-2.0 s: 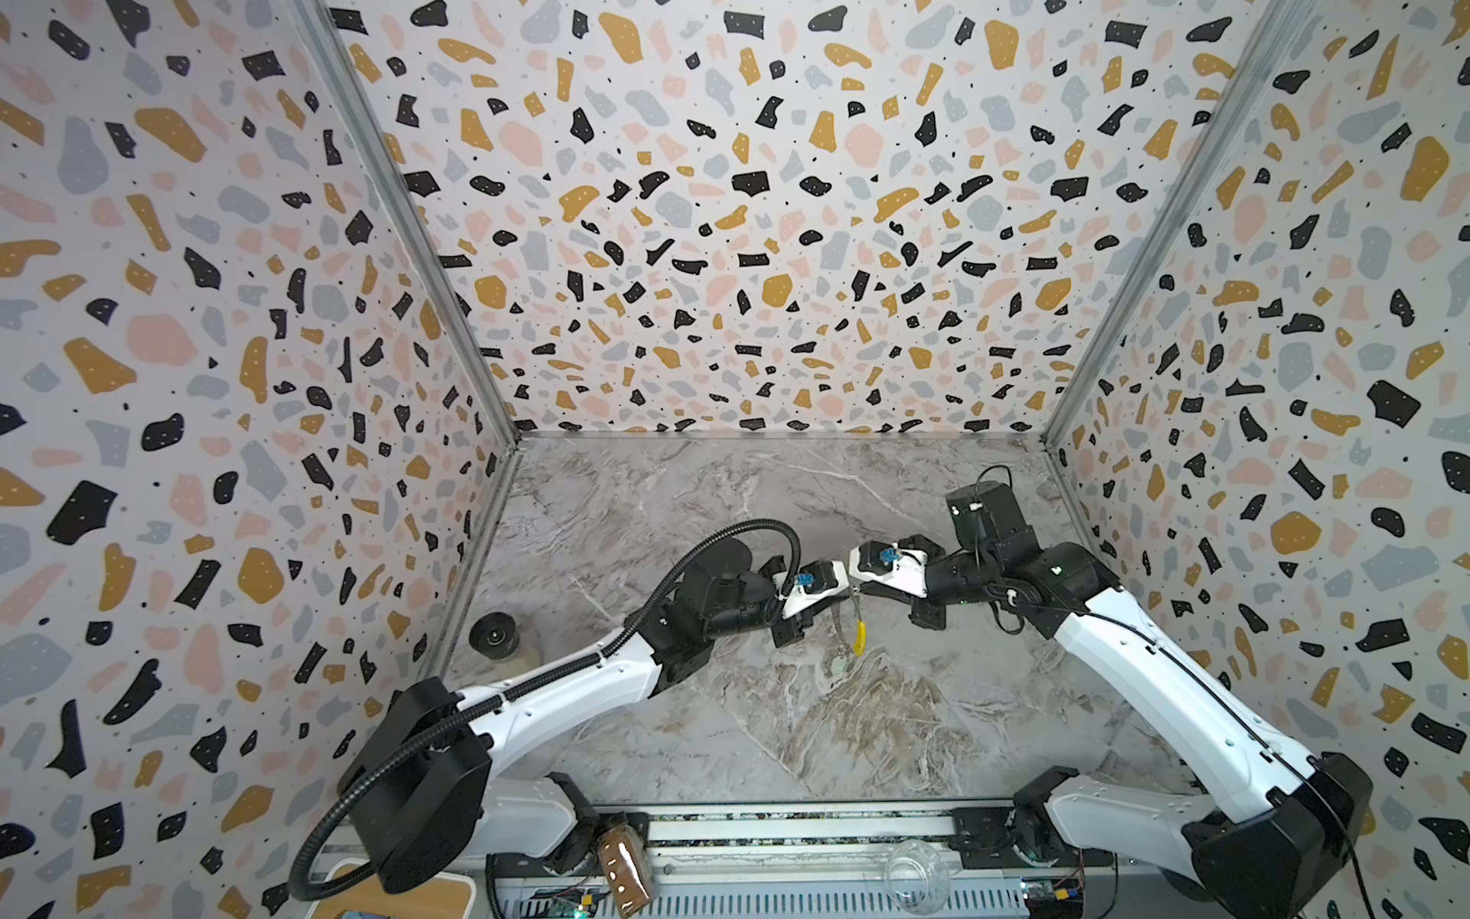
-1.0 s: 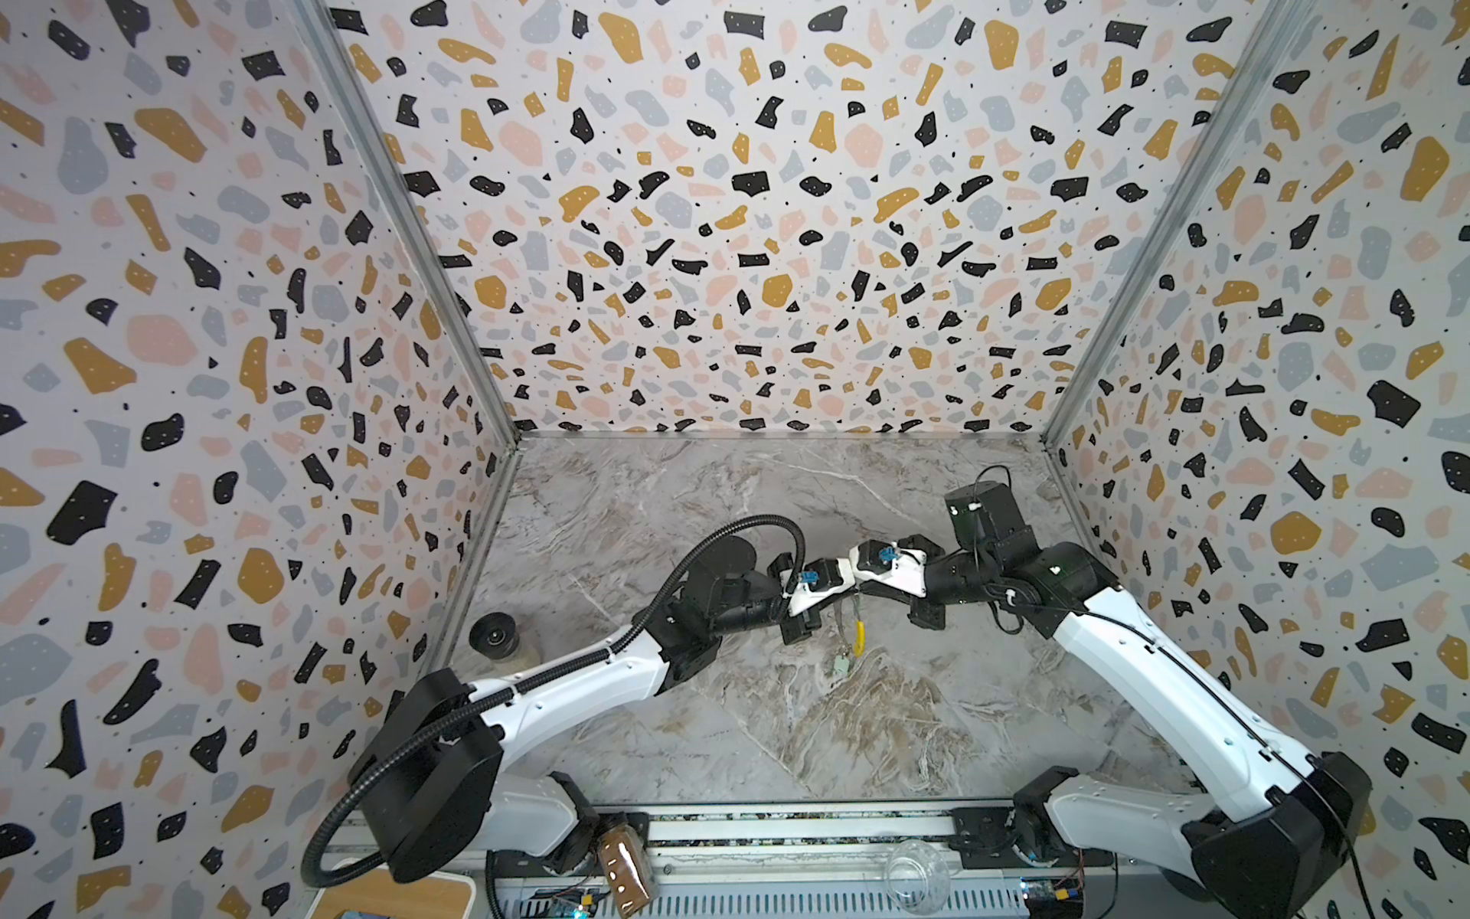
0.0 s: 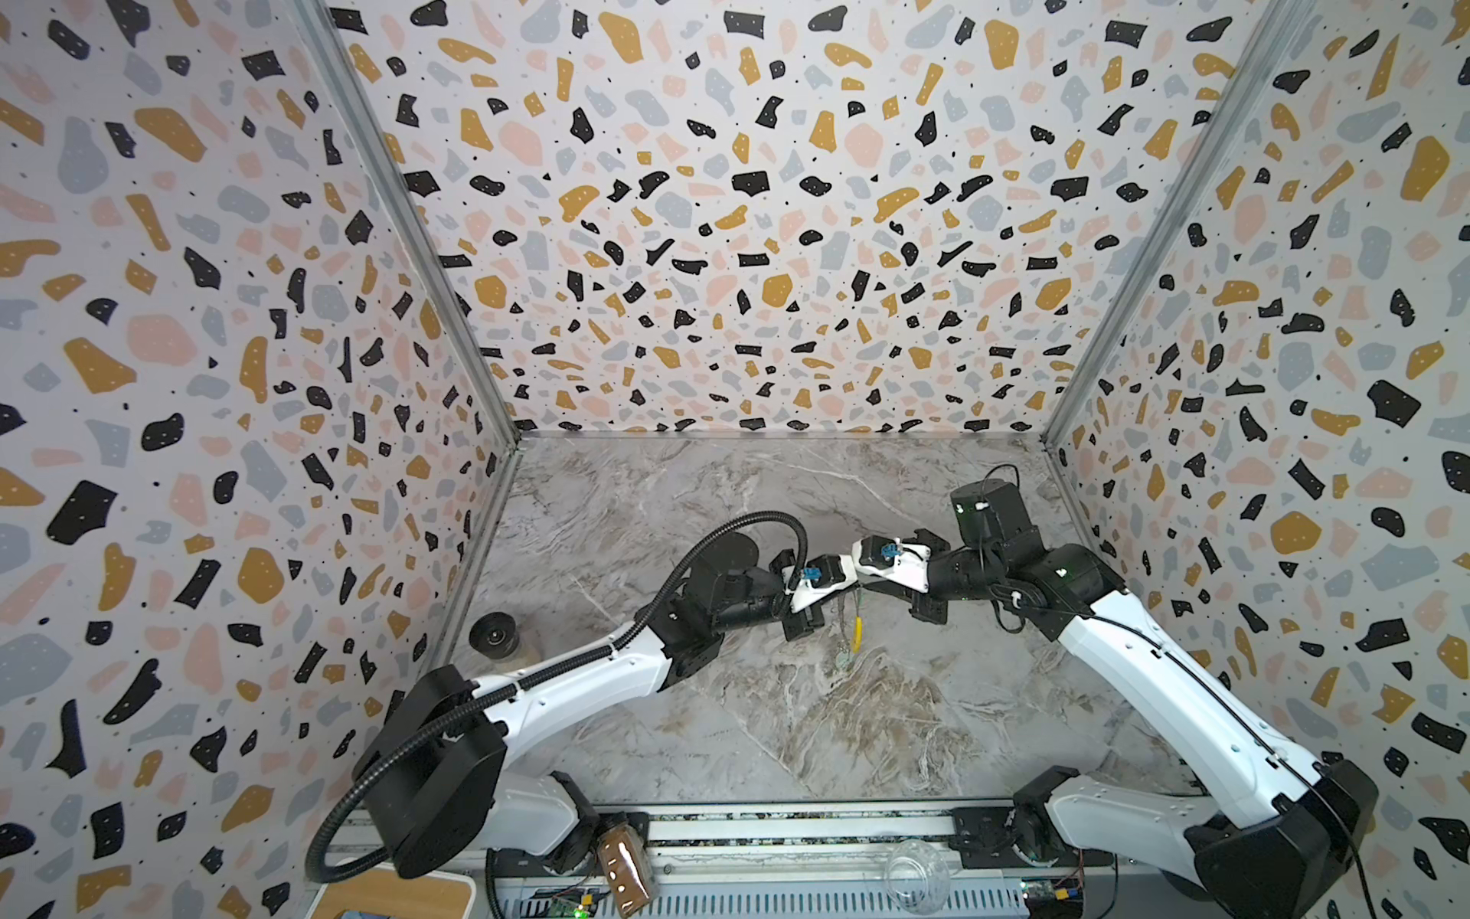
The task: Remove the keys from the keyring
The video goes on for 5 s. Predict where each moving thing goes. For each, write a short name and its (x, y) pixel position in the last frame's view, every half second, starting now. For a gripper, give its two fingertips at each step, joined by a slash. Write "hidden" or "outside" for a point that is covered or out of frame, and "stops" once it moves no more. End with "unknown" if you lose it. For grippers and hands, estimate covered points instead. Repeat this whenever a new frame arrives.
metal keyring with yellow sleeve: (852, 618) (854, 608) (855, 604) (854, 601) (852, 599) (852, 596) (855, 592) (848, 588) (836, 588) stops
key with pale mint tag: (838, 662) (844, 652) (845, 647) (845, 645) (842, 643) (839, 640) (838, 633) (832, 629) stops
robot's left gripper: (858, 586)/(858, 587) (856, 573)/(856, 574) (857, 563)/(857, 564) stops

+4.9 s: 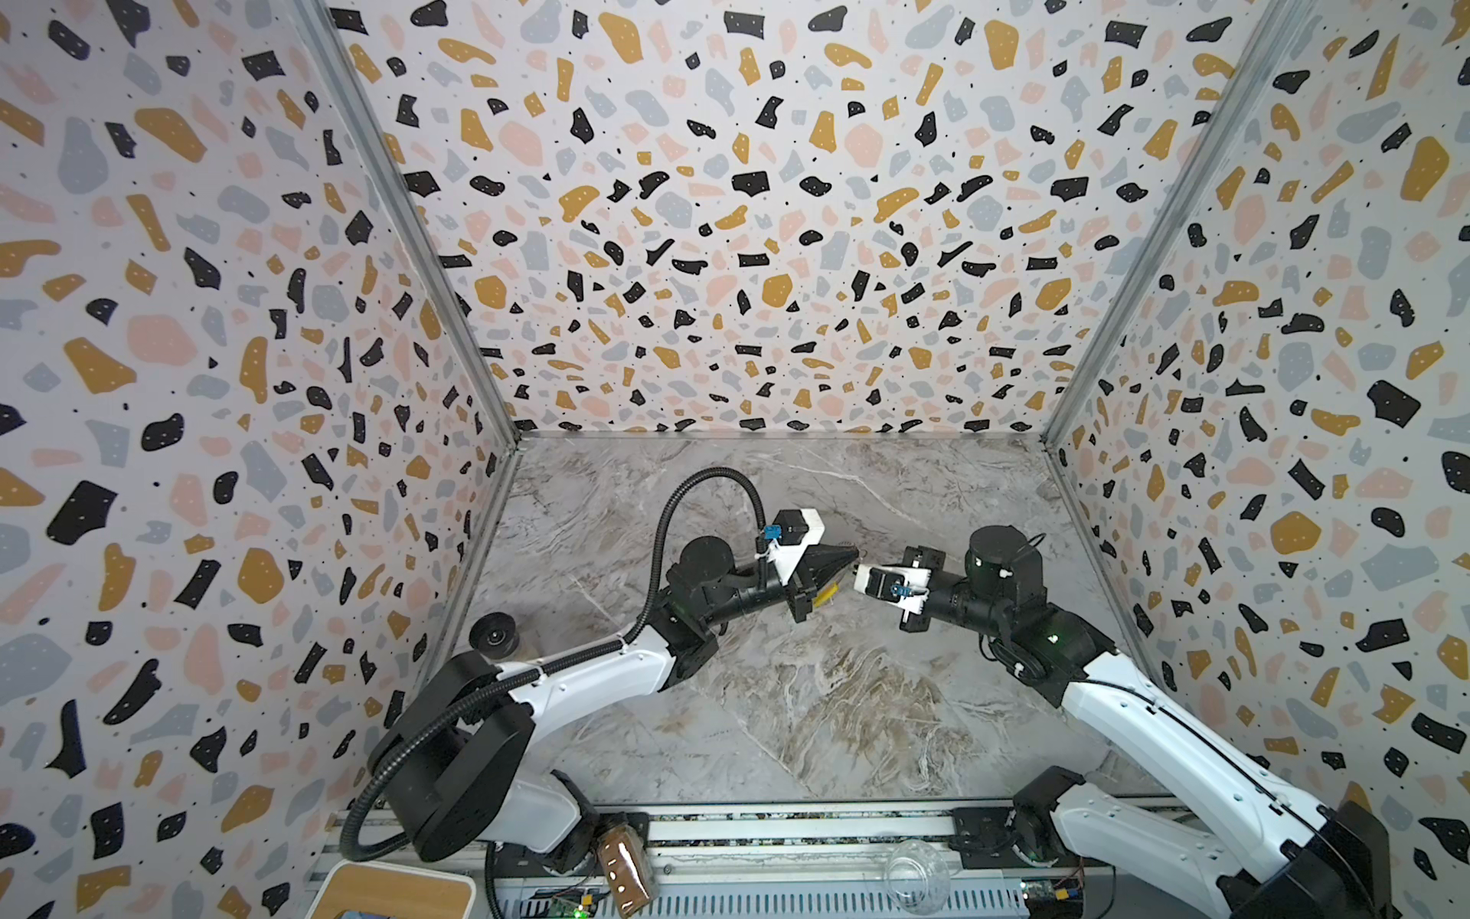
metal keyring with yellow sleeve: (829, 586) (846, 589) (848, 596) (852, 587) (852, 586) (854, 584) (853, 595) (851, 601) stops
key with pale mint tag: (820, 623) (828, 629) (826, 643) (837, 631) (844, 630) (843, 629) (837, 636) (835, 643) (835, 649) stops

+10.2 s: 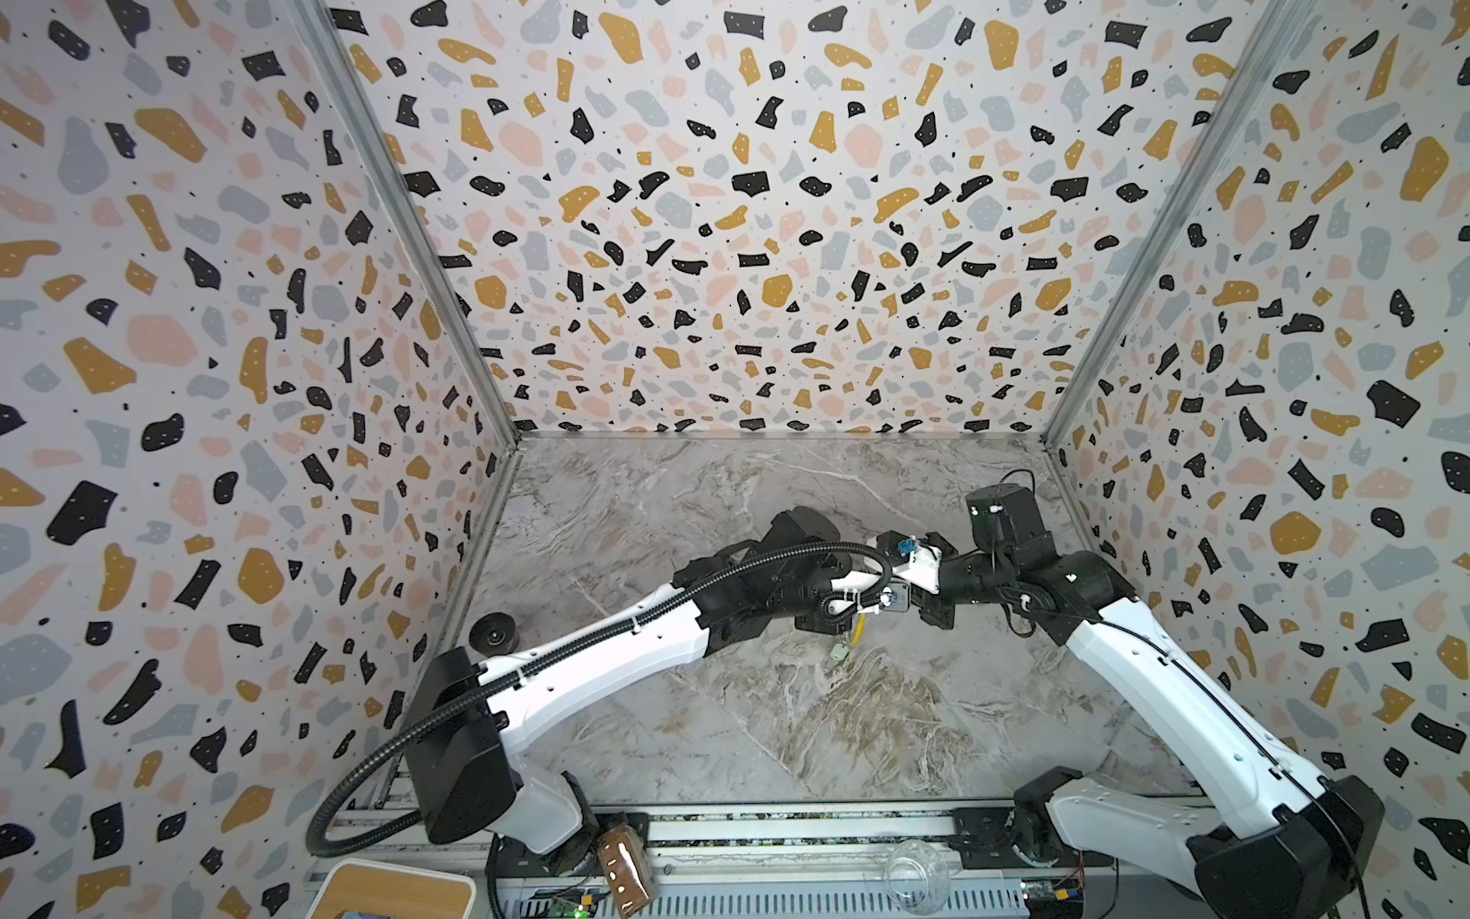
key with pale mint tag: (838, 652) (840, 644) (842, 636) (843, 629) (843, 627) (864, 634) stops
robot's left gripper: (863, 583)/(863, 584) (864, 578)/(864, 579) (866, 562)/(866, 563) (872, 559)/(872, 560) (876, 553)/(876, 554) (877, 555)/(878, 556) (877, 563)/(877, 564) stops
robot's right gripper: (868, 585)/(869, 578) (891, 575)/(895, 560) (890, 598)/(899, 576) (885, 579)/(897, 556) (875, 572)/(887, 552) (891, 587)/(903, 563) (897, 572)/(901, 561) (893, 569)/(896, 558) (890, 573)/(893, 561) stops

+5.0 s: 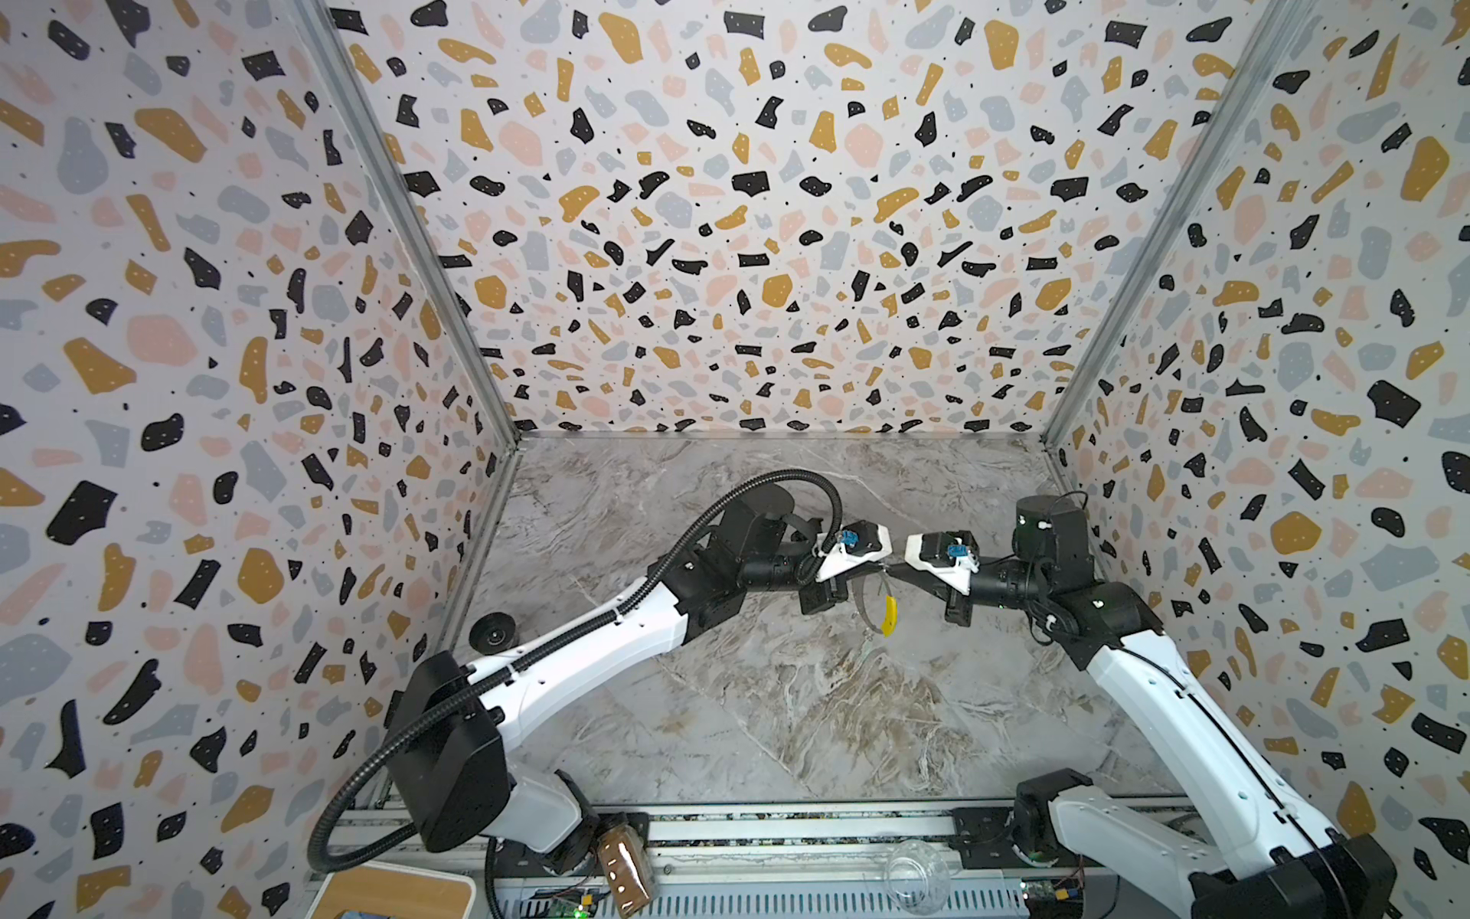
metal keyring with yellow sleeve: (875, 600) (879, 600) (872, 600) (859, 589) (851, 578) (845, 567) (818, 585) (802, 587) (784, 584) stops
key with pale mint tag: (868, 643) (876, 643) (866, 641) (840, 632) (831, 619) (829, 604) (808, 621) (793, 624) (774, 621) stops
key with green tag: hidden hidden (875, 567) hidden hidden (896, 581) (898, 620) (888, 638) stops
robot's left gripper: (880, 567)/(880, 568) (883, 561)/(884, 562) (882, 553)/(882, 554) (885, 542)/(886, 542) (873, 532)/(873, 532) (850, 533)/(851, 534) (819, 552)/(819, 552) (798, 553)/(798, 553) (777, 555)/(777, 555) (743, 569)/(744, 570) (751, 584)/(751, 585)
robot's right gripper: (887, 571)/(887, 570) (882, 566)/(882, 566) (879, 560)/(879, 559) (866, 567)/(866, 567) (877, 571)/(877, 570) (894, 570)/(894, 569) (901, 609)/(901, 609) (891, 627)/(892, 624) (892, 597)/(906, 578) stops

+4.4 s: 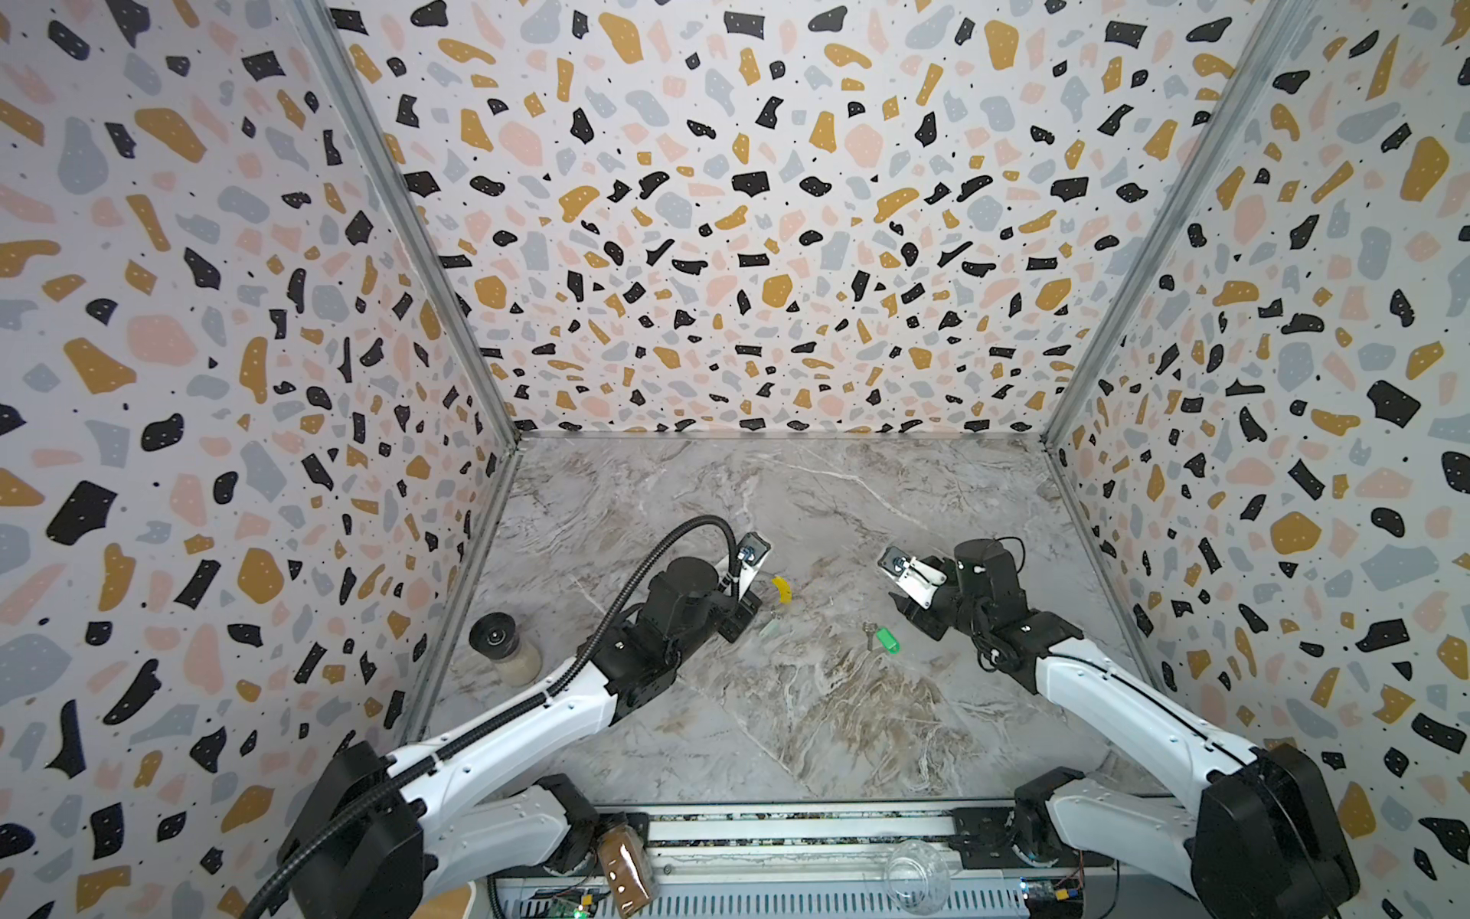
metal keyring with yellow sleeve: (769, 588) (781, 589) (792, 590) (804, 590) (806, 595) (806, 597) (806, 597) hidden (806, 597) stops
robot's left gripper: (750, 568)/(750, 568) (745, 578)/(746, 578) (791, 564)/(791, 564) (822, 547)/(824, 548) (803, 520)/(822, 537) (714, 509)/(737, 514) (714, 526)/(738, 532) (716, 536)/(740, 542) (731, 589)/(754, 594) (748, 611)/(771, 620) (767, 608)/(789, 619)
robot's right gripper: (891, 590)/(908, 565) (884, 598)/(900, 574) (882, 595)/(899, 570) (889, 574)/(911, 551) (873, 567)/(898, 551) (778, 596)/(803, 582) (751, 598)/(781, 591) (755, 620)/(784, 612) (784, 596)/(813, 589) (805, 603)/(831, 600) (815, 611)/(843, 608)

